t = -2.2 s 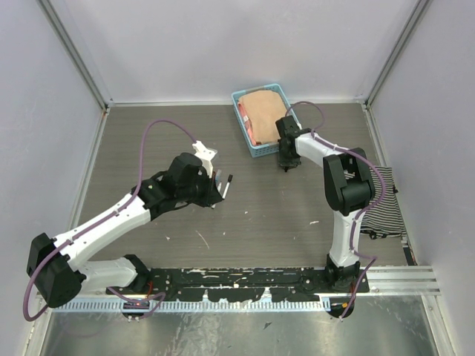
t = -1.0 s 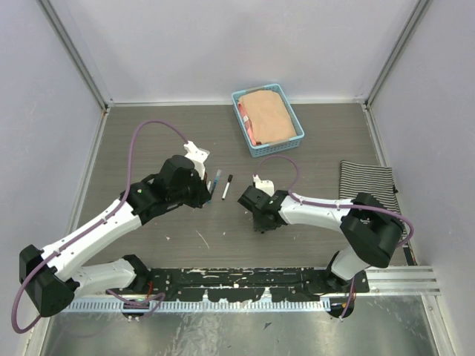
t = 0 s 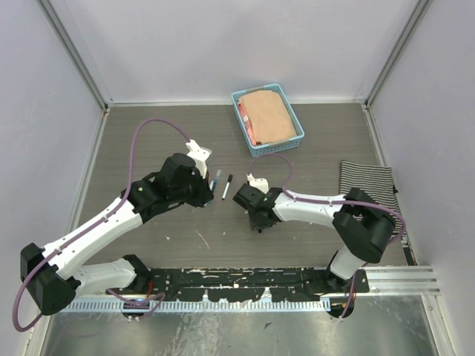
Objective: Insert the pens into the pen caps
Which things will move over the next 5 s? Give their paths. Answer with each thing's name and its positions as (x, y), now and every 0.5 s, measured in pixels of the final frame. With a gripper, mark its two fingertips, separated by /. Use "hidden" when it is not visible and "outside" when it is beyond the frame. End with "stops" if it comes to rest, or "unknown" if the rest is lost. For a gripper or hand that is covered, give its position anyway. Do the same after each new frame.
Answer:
white pen body: (209, 191) (223, 197) (236, 199) (242, 198) stops
black pen cap with white end: (260, 230) hidden (255, 178) (255, 177) (255, 177) (254, 177) (253, 177) (252, 177) (252, 178) (251, 179) (248, 179)
robot's left gripper: (211, 195)/(211, 195) (223, 199)/(223, 199) (241, 203)/(241, 203) (246, 199)/(246, 199) (248, 201)/(248, 201) (249, 202)/(249, 202) (249, 201)/(249, 201) (249, 201)/(249, 201) (249, 201)/(249, 201) (250, 202)/(250, 202) (247, 199)/(247, 199)
robot's right gripper: (258, 226)/(262, 225) (250, 196)/(254, 196) (255, 178)/(257, 178) (254, 174)/(257, 174) (254, 174)/(256, 173) (253, 173)/(255, 173) (252, 174)/(254, 174) (251, 174)/(253, 174) (251, 175)/(253, 175) (249, 177)/(251, 177) (245, 178)/(248, 177)

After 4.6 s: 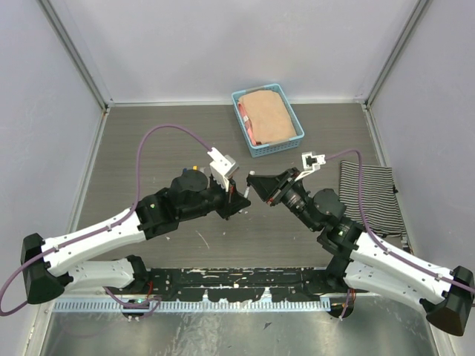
white pen body: (245, 197) (242, 196) (241, 194) (242, 189) (242, 190) (242, 190) (242, 191) (241, 196) (239, 202) (237, 206) (236, 208)
black pen cap with white end: (250, 179) (247, 179) (244, 178) (245, 173) (245, 175) (244, 176) (244, 178) (244, 183) (243, 189) (242, 193) (240, 195)
robot's left gripper: (249, 201)/(249, 201) (247, 198)/(247, 198) (245, 197)/(245, 197) (246, 192)/(246, 192) (247, 194)/(247, 194) (247, 194)/(247, 194) (246, 194)/(246, 194) (243, 196)/(243, 196) (243, 200)/(243, 200) (242, 205)/(242, 205) (240, 207)/(240, 207)
robot's right gripper: (248, 177)/(250, 176) (245, 178)/(248, 178) (242, 178)/(245, 177) (247, 176)/(257, 173) (245, 161)/(258, 160) (238, 168)/(250, 167) (239, 170)/(244, 169) (239, 174)/(242, 173) (239, 180)/(242, 180) (237, 187)/(241, 186) (237, 190)/(240, 190)

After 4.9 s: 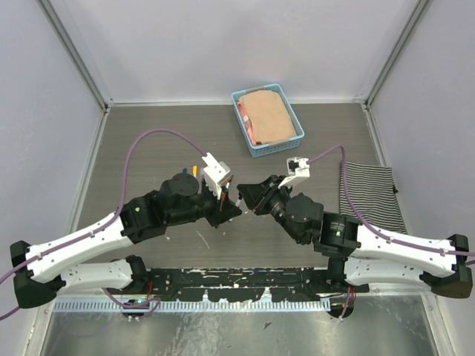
white pen body: (236, 208) (235, 210) (237, 211) (237, 211) (233, 203) (226, 181) (228, 197) (244, 199) (242, 196) (239, 193) (238, 193)
black pen cap with white end: (240, 195) (240, 198) (243, 199) (243, 199) (238, 189) (227, 162) (232, 184) (251, 188) hidden hidden hidden
robot's left gripper: (240, 207)/(240, 207) (238, 210)/(238, 210) (242, 211)/(242, 211) (240, 210)/(240, 210) (241, 193)/(241, 193) (234, 178)/(234, 178) (235, 201)/(235, 201) (246, 203)/(246, 203) (247, 199)/(247, 199) (242, 194)/(242, 194) (237, 196)/(238, 196)
robot's right gripper: (237, 189)/(240, 189) (236, 193)/(239, 193) (241, 193)/(244, 193) (237, 193)/(240, 193) (236, 199)/(243, 199) (248, 209)/(263, 205) (265, 177)/(279, 178) (289, 183)/(301, 187) (293, 189)/(309, 195) (291, 191)/(312, 199) (292, 194)/(313, 202)

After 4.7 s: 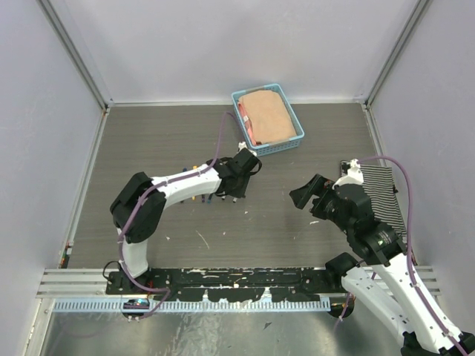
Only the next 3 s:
robot's left gripper: (238, 194)/(238, 194) (237, 196)/(237, 196) (234, 194)/(240, 196) (233, 189)/(242, 192) (197, 155)/(218, 160) (135, 175)/(164, 174) (118, 190)/(147, 185)
robot's right gripper: (291, 192)/(312, 200) (291, 194)/(312, 203) (290, 195)/(312, 203) (289, 195)/(312, 202) (294, 187)/(318, 191) (303, 185)/(328, 189) (305, 185)/(329, 189)

